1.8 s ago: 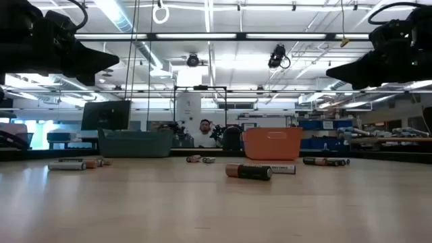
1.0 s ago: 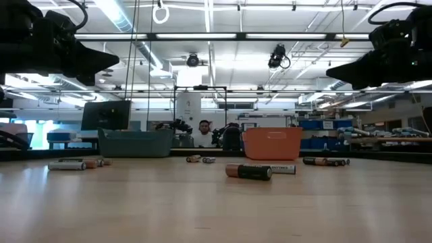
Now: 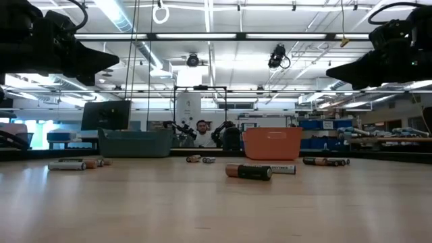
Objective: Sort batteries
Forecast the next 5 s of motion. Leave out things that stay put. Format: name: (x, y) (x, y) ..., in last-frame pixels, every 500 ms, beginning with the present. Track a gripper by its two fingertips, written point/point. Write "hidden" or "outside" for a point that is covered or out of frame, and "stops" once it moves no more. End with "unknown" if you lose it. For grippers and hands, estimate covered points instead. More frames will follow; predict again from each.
robot's left gripper: (119, 61)/(118, 61) (119, 61)/(118, 61) (119, 61)/(118, 61) (119, 56)/(119, 55) (112, 37)/(111, 36) (123, 68)/(122, 67) (99, 110)/(99, 109) (89, 152)/(82, 151) (93, 156)/(83, 156) (92, 165)/(83, 165) (94, 166)/(85, 166)

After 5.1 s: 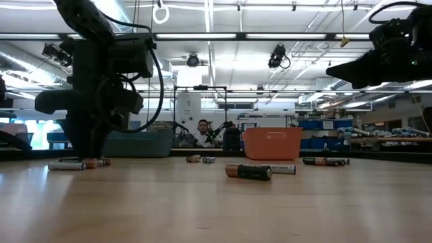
black and copper battery: (99, 162) (101, 162) (107, 158) (114, 155) (127, 144) (168, 110) (208, 93) (232, 93) (251, 82) hidden hidden
robot's left gripper: (95, 166)/(86, 166) (98, 166)/(94, 166) (98, 165)/(95, 166) (98, 164)/(96, 165) (123, 145)/(122, 145) (168, 110)/(168, 110) (206, 94)/(206, 93) (232, 96)/(232, 95) (249, 84)/(249, 83) (265, 72)/(265, 72) (263, 77)/(263, 77)
robot's right gripper: (326, 73)/(325, 74) (326, 73)/(325, 74) (326, 73)/(325, 74) (326, 73)/(325, 74) (326, 73)/(325, 74) (326, 73)/(325, 74) (326, 73)/(325, 74) (326, 73)/(325, 74) (326, 65)/(325, 65) (330, 41)/(329, 41) (318, 70)/(318, 71)

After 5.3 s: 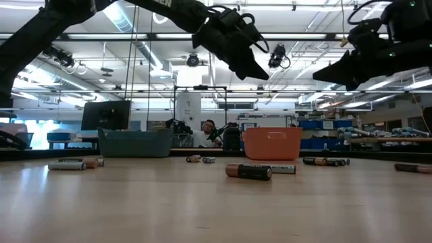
black and copper battery: (414, 169) (373, 169) (332, 170) (300, 171) (304, 171) (307, 171) (316, 169) (327, 167) (330, 167) (332, 167) (334, 165)
robot's left gripper: (267, 76)/(267, 76) (237, 74)/(237, 74) (208, 90)/(208, 90) (201, 90)/(201, 90) (188, 88)/(188, 88) (185, 86)/(185, 86) (186, 86)/(186, 86) (186, 87)/(186, 86) (185, 88)/(185, 88) (185, 88)/(185, 88) (183, 91)/(183, 91)
robot's right gripper: (312, 78)/(312, 78) (302, 75)/(302, 76) (293, 73)/(292, 74) (308, 85)/(306, 91) (302, 146)/(307, 151) (306, 172)/(314, 170) (322, 174)/(328, 171) (328, 163)/(330, 158) (333, 180)/(334, 176) (342, 184)/(337, 181) (340, 180)/(337, 179)

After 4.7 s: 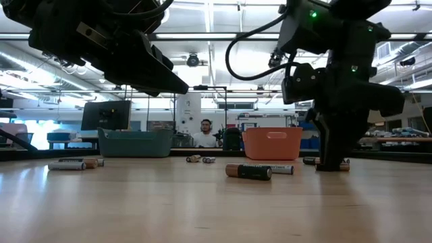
black and copper battery: (333, 167) (335, 163) (336, 160) (326, 152) (300, 133) (274, 114) hidden hidden hidden hidden hidden
robot's left gripper: (185, 88)/(185, 88) (183, 92)/(183, 91) (183, 92)/(183, 92) (185, 91)/(185, 90) (196, 88)/(195, 88) (208, 92)/(208, 92) (212, 96)/(212, 95) (213, 101)/(213, 101) (212, 103)/(212, 102) (213, 102)/(213, 102) (214, 98)/(214, 98)
robot's right gripper: (342, 184)/(337, 182) (337, 172)/(334, 171) (334, 164)/(332, 163) (325, 147)/(322, 147) (279, 105)/(278, 105) (266, 108)/(266, 108) (263, 125)/(262, 125) (266, 153)/(266, 153) (267, 157)/(266, 157) (263, 146)/(261, 145) (251, 107)/(250, 107)

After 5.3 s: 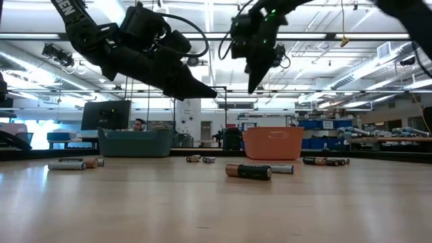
dark battery: (340, 161) (340, 161) (340, 161) (340, 161) (340, 161) (340, 161) (340, 161) (340, 161) (341, 158) (345, 148) hidden
robot's right gripper: (249, 90)/(249, 90) (282, 83)/(282, 83) (312, 105)/(312, 106) (327, 135)/(330, 135) (336, 154)/(341, 154) (337, 155)/(342, 155) (341, 168)/(346, 166) (342, 167)/(344, 166) (341, 164)/(343, 164) (343, 151)/(345, 152) (368, 128)/(368, 129)

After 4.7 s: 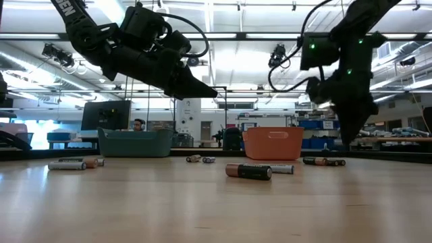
robot's left gripper: (217, 94)/(216, 94) (217, 94)/(216, 94) (216, 96)/(216, 96) (215, 97)/(215, 97) (215, 98)/(215, 98) (215, 98)/(215, 98) (215, 98)/(215, 98) (215, 97)/(215, 97) (216, 96)/(216, 96) (192, 89)/(192, 89) (148, 107)/(148, 107)
robot's right gripper: (348, 144)/(350, 144) (385, 116)/(386, 118) outside outside outside outside outside outside outside (406, 60)/(406, 60) (299, 101)/(298, 101)

